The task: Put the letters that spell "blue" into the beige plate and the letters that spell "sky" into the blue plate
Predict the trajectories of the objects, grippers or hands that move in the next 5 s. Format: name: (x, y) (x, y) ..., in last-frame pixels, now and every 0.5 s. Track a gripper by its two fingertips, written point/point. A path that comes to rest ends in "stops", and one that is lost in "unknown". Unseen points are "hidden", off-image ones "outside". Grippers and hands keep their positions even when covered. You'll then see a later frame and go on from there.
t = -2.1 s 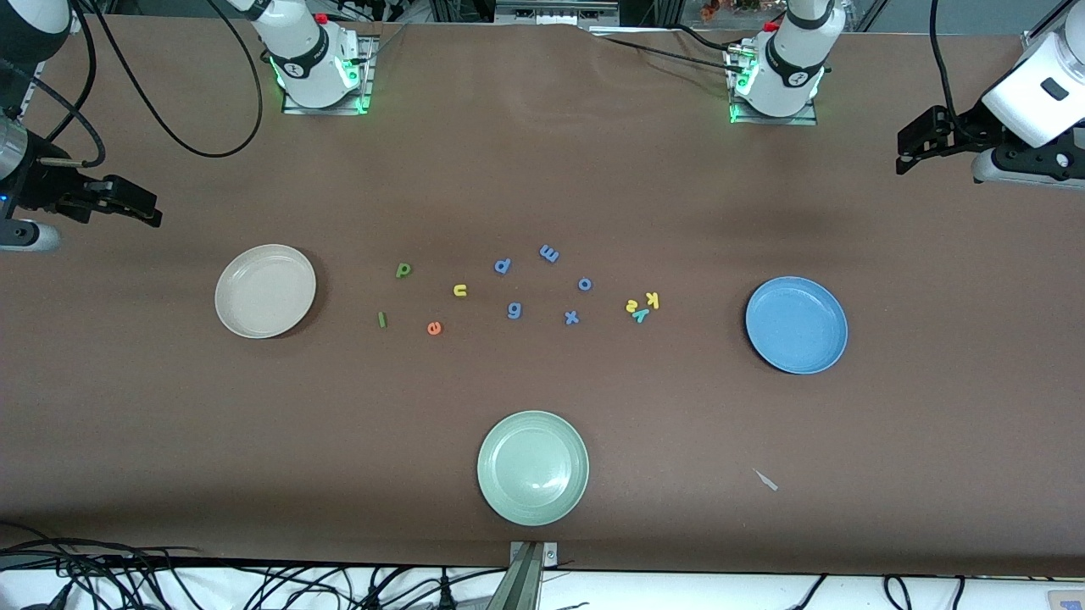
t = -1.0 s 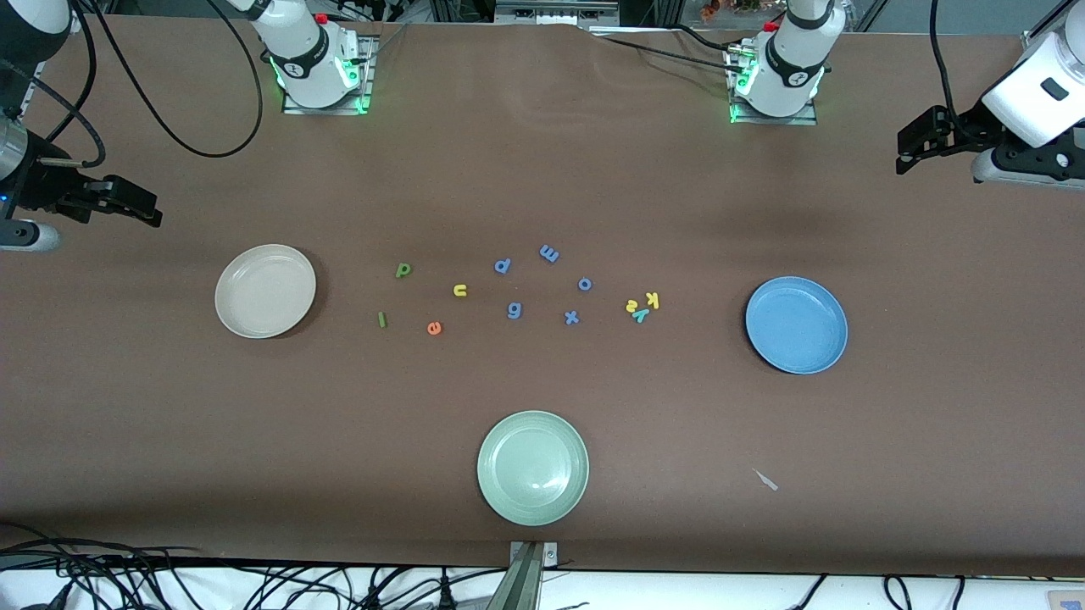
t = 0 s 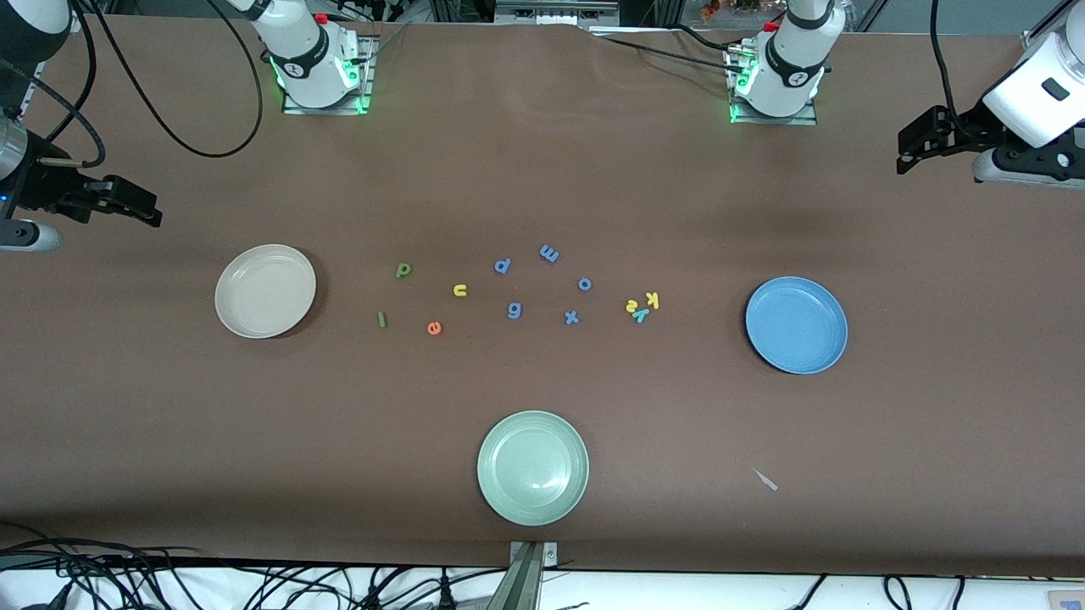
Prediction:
green letter l: (381, 319) (381, 319) (381, 319) (381, 319) (381, 319) (381, 319) hidden hidden hidden (307, 322) hidden
robot's left gripper: (901, 167)/(972, 175) (901, 167)/(972, 175) (900, 167)/(971, 175) (844, 193)/(907, 208) (723, 274)/(774, 290) (655, 293)/(698, 310) (637, 304)/(677, 320) (643, 290)/(680, 305) (636, 282)/(671, 293) (637, 284)/(666, 294) (643, 291)/(658, 295)
robot's right gripper: (92, 217)/(157, 221) (93, 218)/(158, 221) (134, 234)/(195, 234) (248, 290)/(301, 283) (316, 314)/(364, 309) (344, 313)/(387, 307) (357, 311)/(397, 304) (367, 313)/(389, 309) (377, 314)/(380, 314) (320, 313)/(323, 312) (278, 304)/(282, 303)

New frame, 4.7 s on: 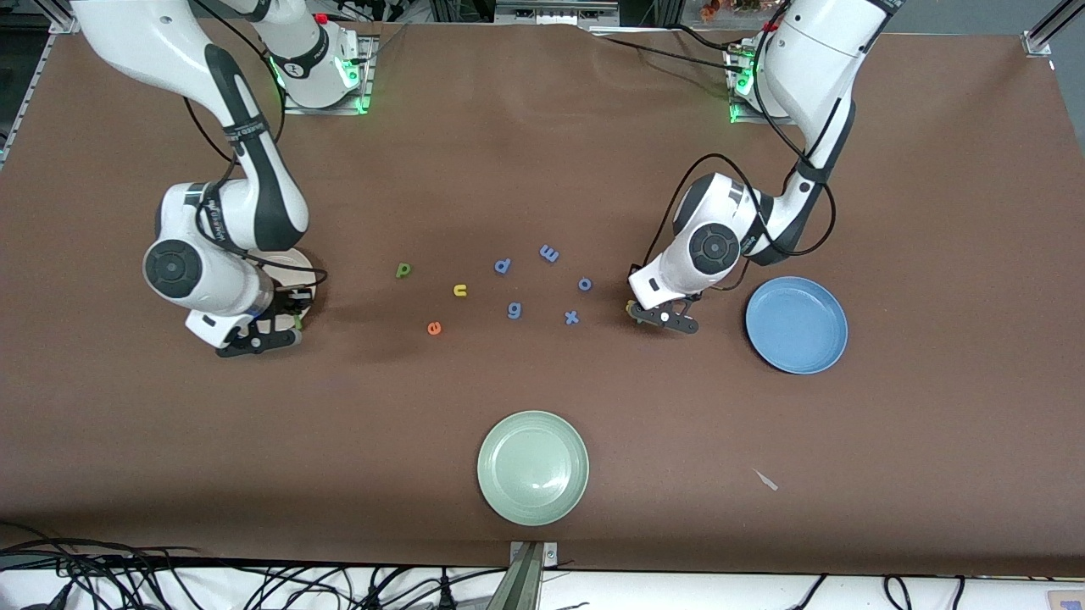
green letter l: (297, 319) hidden hidden (276, 302) stops
yellow letter k: hidden hidden hidden (766, 315) (771, 318) (780, 324) stops
robot's left gripper: (638, 285)/(666, 294) (644, 292)/(655, 296) (675, 304)/(687, 307) (759, 307)/(770, 311) (752, 307)/(777, 317) (708, 309)/(733, 319) (633, 307)/(659, 316) (627, 313)/(652, 321) (629, 314)/(645, 319) (636, 316)/(638, 317) (627, 313)/(648, 321)
robot's right gripper: (295, 311)/(298, 310) (273, 304)/(286, 302) (289, 301)/(334, 299) (345, 282)/(388, 291) (377, 265)/(416, 275) (389, 269)/(410, 274) (395, 270)/(406, 273) (371, 275)/(383, 277) (284, 288)/(298, 287) (254, 291)/(285, 288) (303, 307)/(350, 306)

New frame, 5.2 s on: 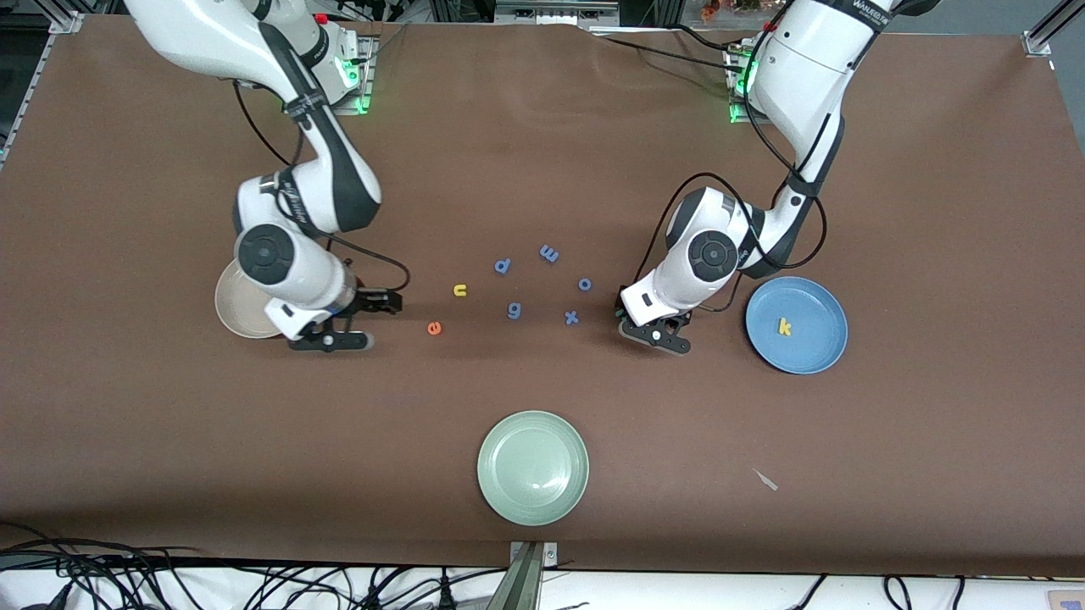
orange letter e: (434, 327) (434, 327) hidden hidden hidden hidden hidden hidden hidden (300, 303) (300, 303)
robot's left gripper: (624, 312)/(652, 322) (614, 309)/(643, 319) (603, 302)/(631, 311) (606, 303)/(632, 312) (617, 307)/(622, 309) (657, 327)/(662, 329) (764, 320)/(769, 322) (762, 312)/(787, 324) (669, 298)/(699, 314) (601, 276)/(630, 289) (616, 288)/(644, 299)
robot's right gripper: (343, 311)/(390, 310) (402, 326)/(447, 323) (409, 333)/(453, 330) (413, 329)/(453, 326) (424, 330)/(442, 328) (422, 327)/(435, 326) (341, 322)/(355, 320) (292, 301)/(305, 301) (271, 289)/(296, 289) (311, 290)/(357, 291) (395, 293)/(438, 297)

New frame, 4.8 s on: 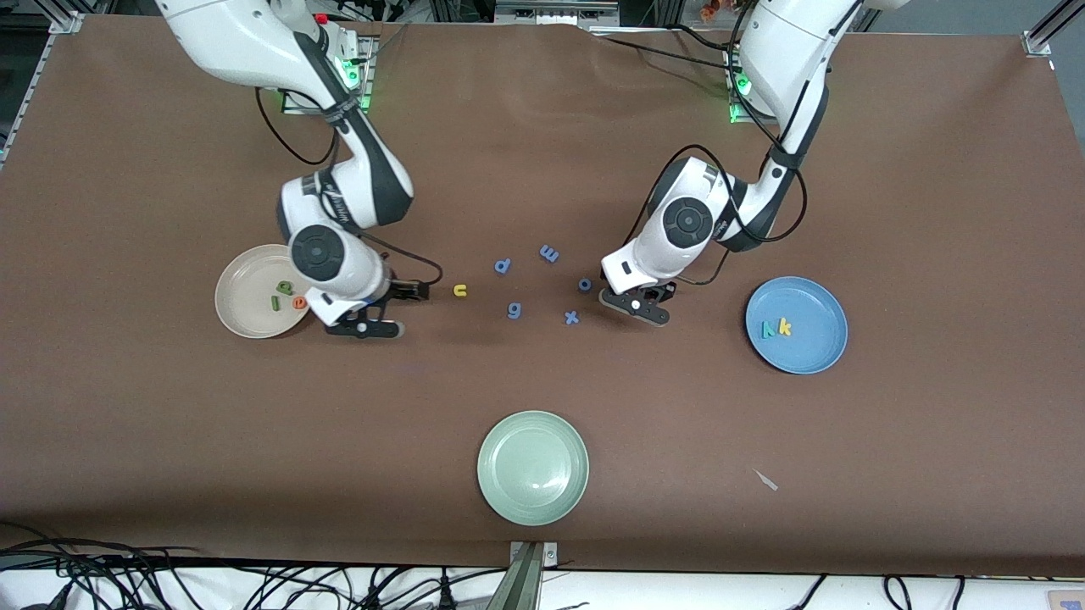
yellow letter u: (459, 290) hidden (459, 290) (459, 290) hidden hidden hidden (258, 293) stops
robot's left gripper: (611, 284)/(639, 295) (615, 290)/(643, 301) (617, 296)/(636, 303) (620, 300)/(632, 304) (716, 339)/(729, 343) (774, 313)/(794, 323) (788, 293)/(833, 314) (853, 215)/(909, 236) (923, 158)/(995, 170) (917, 170)/(987, 181) (920, 166)/(990, 176)
robot's right gripper: (369, 294)/(414, 296) (415, 290)/(458, 295) (435, 288)/(477, 290) (438, 291)/(477, 291) (451, 293)/(470, 292) (442, 296)/(454, 295) (326, 304)/(339, 301) (252, 288)/(265, 286) (229, 285)/(266, 280) (227, 275)/(280, 268) (212, 252)/(269, 244)

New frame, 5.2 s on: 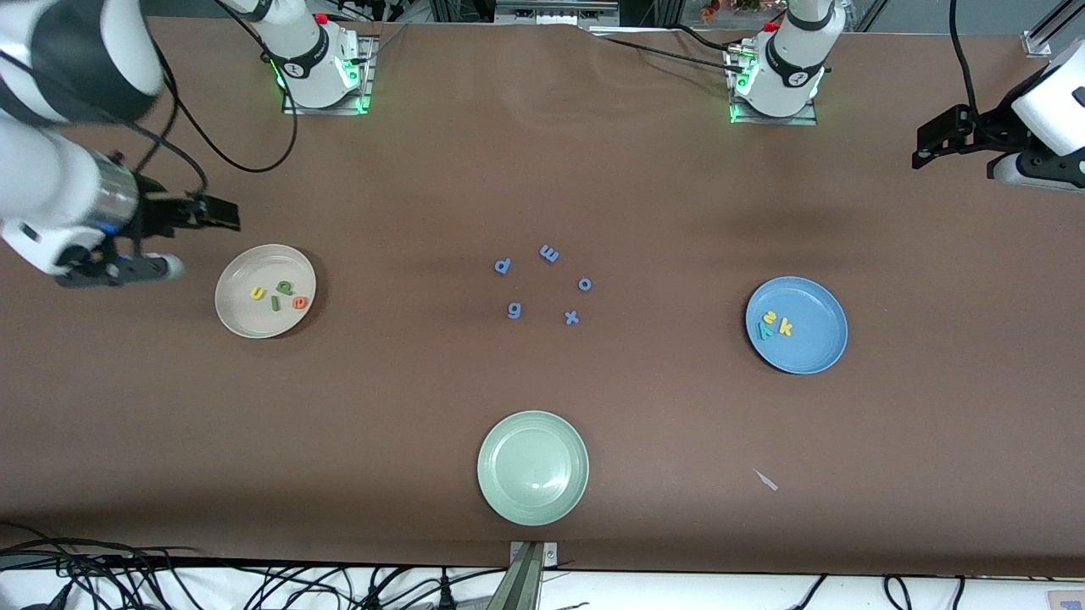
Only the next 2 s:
robot's right gripper: (175, 231)/(235, 225) (124, 212)/(192, 209) (104, 218)/(172, 218) stops

